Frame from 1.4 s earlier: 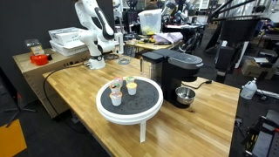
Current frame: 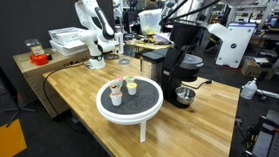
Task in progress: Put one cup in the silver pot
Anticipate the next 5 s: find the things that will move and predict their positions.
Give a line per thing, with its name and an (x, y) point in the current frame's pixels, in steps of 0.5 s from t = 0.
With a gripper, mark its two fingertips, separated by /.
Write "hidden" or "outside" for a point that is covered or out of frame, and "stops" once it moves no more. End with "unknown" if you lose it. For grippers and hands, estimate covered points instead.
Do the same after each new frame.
gripper: (173, 72)/(166, 80) (169, 73)/(161, 81) (169, 73)/(162, 81) (155, 69)/(148, 78) (141, 76)/(133, 86) (137, 71)/(129, 81) (137, 76)/(128, 87) (140, 76)/(130, 86) (143, 81)/(133, 91) (141, 82)/(131, 92) (139, 82)/(129, 91)

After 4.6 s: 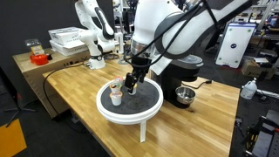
white coffee pod cup with yellow lid: (132, 89) (132, 89) (132, 89) (131, 88) (129, 87) (128, 75) (147, 75) (167, 75) (182, 82) (195, 89) (197, 94)
gripper: (140, 82)/(131, 92) (138, 82)/(129, 91) (137, 83)/(128, 91) (134, 87)/(129, 92) (132, 85)/(127, 90) (131, 73)/(125, 78) (147, 65)/(140, 69) (171, 70)/(163, 74) (190, 81)/(181, 84) (199, 86)/(189, 89) (200, 92)/(191, 95)

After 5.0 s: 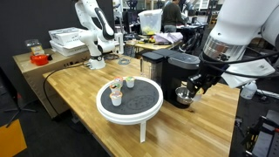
white coffee pod cup with yellow lid: (197, 94) (199, 97) (198, 97) (195, 98) (191, 97) (188, 95) (186, 95) (184, 95) (185, 94) (186, 93) (186, 91)
gripper: (200, 92)/(191, 95) (203, 95)/(193, 99) (203, 95)/(193, 99) (198, 96)/(189, 100) (195, 93)/(187, 97) (191, 93)/(184, 97) (188, 93)/(181, 98) (187, 94)/(180, 98) (187, 94)/(179, 98) (192, 94)/(185, 98) (198, 89)/(192, 95)

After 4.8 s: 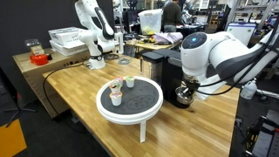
silver pot: (185, 96) (185, 95) (185, 95) (186, 95) (187, 94) (189, 95) (189, 96) (190, 96) (192, 96) stops
gripper: (197, 92)/(190, 97) (195, 85)/(189, 91) (194, 91)/(189, 97) (193, 92)/(189, 98) (191, 92)/(186, 98) (189, 91)/(182, 99) (190, 91)/(180, 101) (190, 91)/(180, 100) (193, 91)/(180, 97) (189, 92)/(173, 95) (191, 108)/(171, 110)

